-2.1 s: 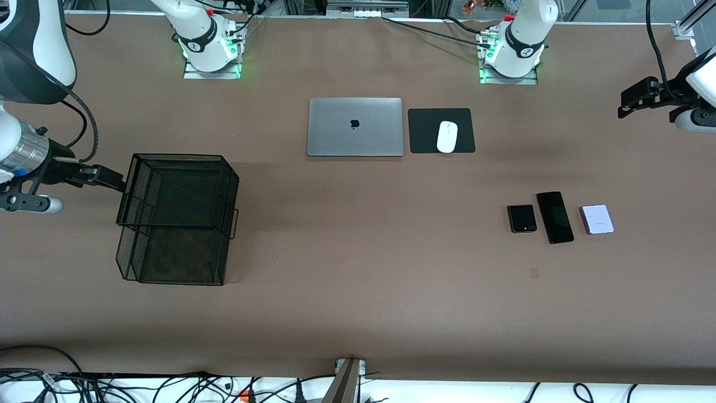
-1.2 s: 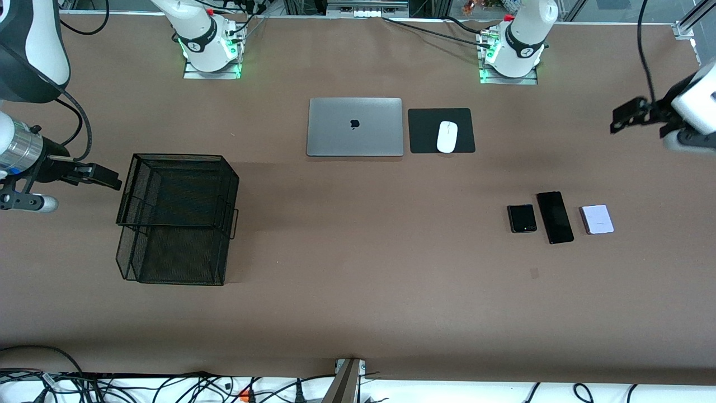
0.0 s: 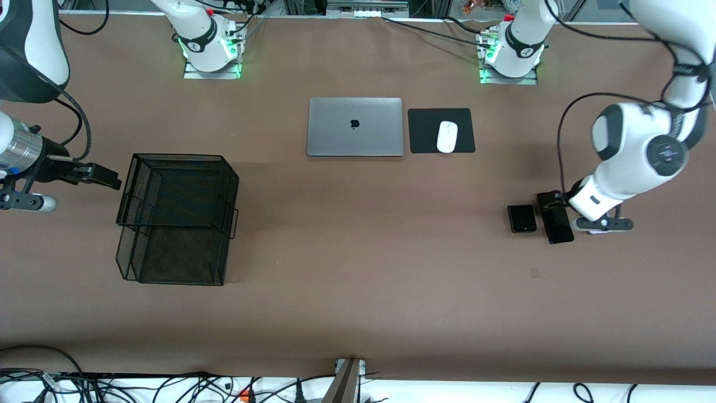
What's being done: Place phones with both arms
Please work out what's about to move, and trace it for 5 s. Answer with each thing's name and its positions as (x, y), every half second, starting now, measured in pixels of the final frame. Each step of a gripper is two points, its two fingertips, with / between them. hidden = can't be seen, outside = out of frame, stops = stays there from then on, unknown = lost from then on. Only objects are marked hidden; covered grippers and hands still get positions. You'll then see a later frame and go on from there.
small black folded phone: (521, 218) (521, 218) (521, 218) (521, 218) (521, 219) (521, 221) hidden hidden (352, 213) stops
robot's left gripper: (546, 207)/(578, 208) (522, 214)/(551, 212) (509, 216)/(537, 213) (505, 220)/(532, 215) (506, 221)/(530, 217) (506, 222)/(528, 218) (474, 226)/(499, 221) (380, 214)/(405, 210) (339, 207)/(363, 206) (338, 214)/(364, 212) (353, 230)/(384, 226)

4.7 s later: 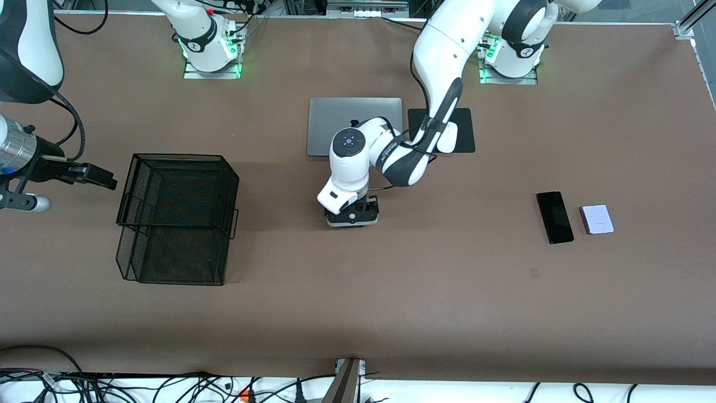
small black folded phone: (352, 213) (352, 213) (352, 213) (352, 213) (352, 213) (352, 213) (352, 213) (295, 211) (210, 207) (145, 201) (145, 194)
robot's left gripper: (336, 218)/(365, 216) (370, 230)/(403, 225) (426, 213)/(459, 212) (505, 215)/(540, 215) (551, 219)/(584, 216) (552, 217)/(580, 210) (542, 216)/(569, 210) (538, 215)/(565, 210) (538, 216)/(564, 212) stops
robot's right gripper: (76, 181)/(113, 186) (83, 182)/(121, 186) (213, 188)/(250, 191) (314, 207)/(347, 206) (335, 211)/(364, 207) (336, 213)/(365, 209) (338, 213)/(366, 209) (337, 218)/(360, 215) (245, 220)/(276, 224) (114, 196)/(147, 198) (139, 189)/(166, 191)

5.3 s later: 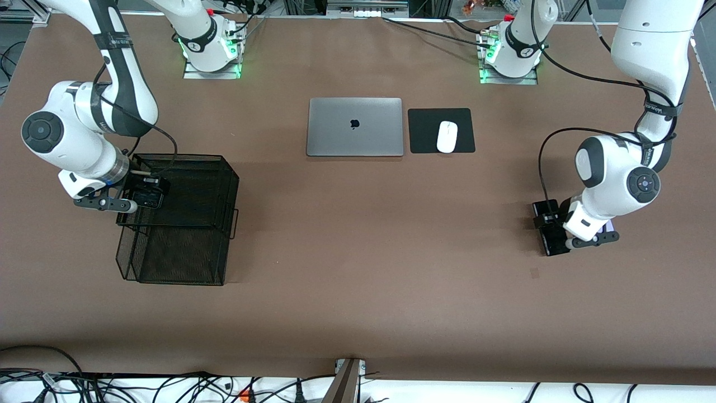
long black smartphone: (552, 228) (508, 230) (420, 221) (365, 216) (359, 217) (357, 218) stops
robot's left gripper: (536, 225)/(558, 221) (493, 227)/(517, 225) (397, 214)/(421, 212) (351, 210)/(375, 208) (345, 213)/(368, 211) (343, 221)/(372, 218) (383, 232)/(415, 227) (454, 223)/(487, 224) (529, 219)/(564, 225) (573, 216)/(607, 218) (591, 211)/(623, 210)
robot's right gripper: (139, 189)/(165, 192) (138, 190)/(166, 194) (125, 196)/(157, 200) (106, 192)/(141, 197) (102, 189)/(138, 194) (103, 189)/(139, 193) (143, 188)/(179, 190) (266, 194)/(301, 191) (333, 214)/(363, 208) (341, 218)/(369, 212) (343, 216)/(371, 211)

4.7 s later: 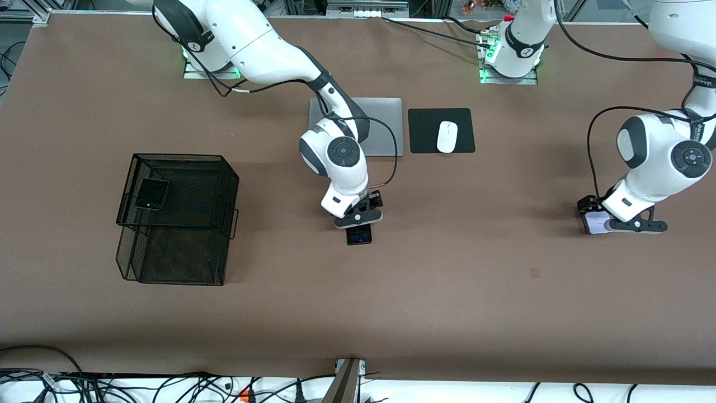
long black smartphone: (357, 218) (351, 222) (345, 225) (312, 221) (244, 206) (179, 191) (184, 191) (189, 190) stops
lavender folded phone: (596, 219) (596, 219) (596, 219) (596, 219) (596, 219) (596, 219) (594, 221) (592, 222) (594, 221) (566, 230) (487, 230)
robot's left gripper: (581, 213)/(614, 215) (594, 214)/(625, 210) (585, 219)/(613, 213) (584, 220)/(612, 214) (579, 221)/(606, 217) (584, 222)/(611, 219) (575, 224)/(602, 222) (578, 224)/(602, 223) (579, 223)/(603, 221) (557, 231)/(582, 230) (475, 231)/(501, 228)
robot's right gripper: (343, 216)/(371, 211) (342, 217)/(370, 211) (345, 218)/(368, 213) (286, 227)/(315, 228) (161, 205)/(194, 208) (168, 181)/(196, 183) (177, 180)/(204, 182) (176, 183)/(205, 184) (157, 185)/(191, 188) (121, 176)/(157, 183) (129, 190)/(165, 198)

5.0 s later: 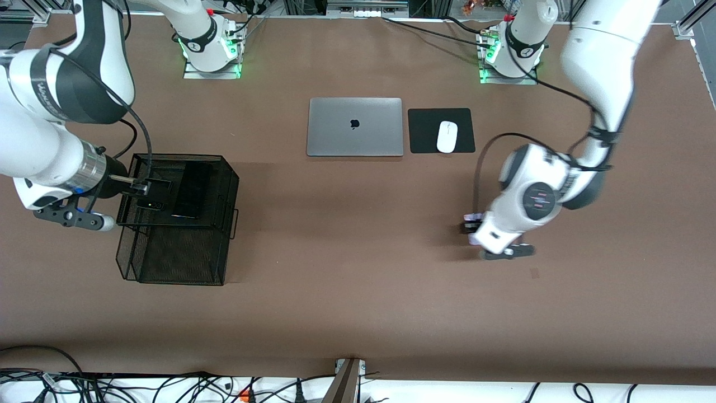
lavender folded phone: (479, 229) hidden hidden hidden hidden hidden (350, 203) (350, 203) (350, 203) hidden hidden
robot's left gripper: (466, 230)/(492, 227) (386, 215)/(411, 212) (340, 205)/(365, 202) (338, 204)/(363, 200) (334, 207)/(362, 203) (360, 226)/(391, 218) (443, 215)/(479, 205) (552, 183)/(597, 180) (594, 144)/(641, 147) (603, 120)/(650, 127) (604, 126)/(650, 133)
robot's right gripper: (129, 191)/(165, 199) (133, 193)/(169, 202) (134, 194)/(170, 202) (134, 194)/(170, 202) (134, 194)/(170, 202) (136, 194)/(172, 202) (232, 182)/(267, 188) (321, 197)/(352, 199) (329, 205)/(358, 205) (335, 208)/(363, 204) (336, 209)/(364, 203)

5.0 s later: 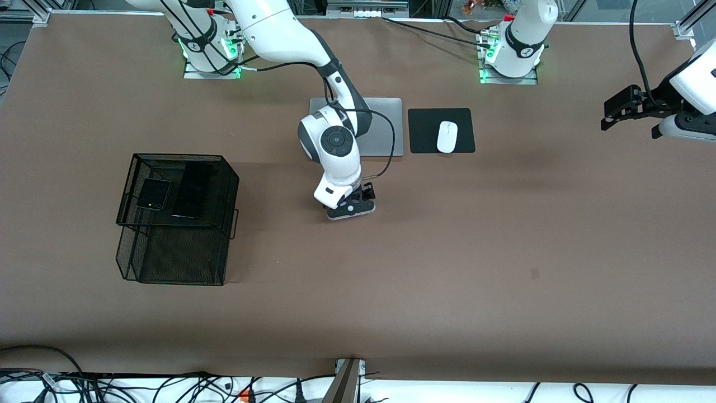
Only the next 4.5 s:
lavender folded phone: hidden hidden hidden (236, 241) (176, 247) (160, 249) (170, 249) (177, 249) stops
robot's right gripper: (336, 209)/(364, 203) (335, 210)/(363, 204) (330, 216)/(355, 212) (218, 243)/(250, 247) (134, 253)/(166, 255) (159, 252)/(187, 253) (163, 251)/(190, 251) (162, 252)/(188, 253) (155, 252)/(185, 253) (135, 239)/(167, 240)

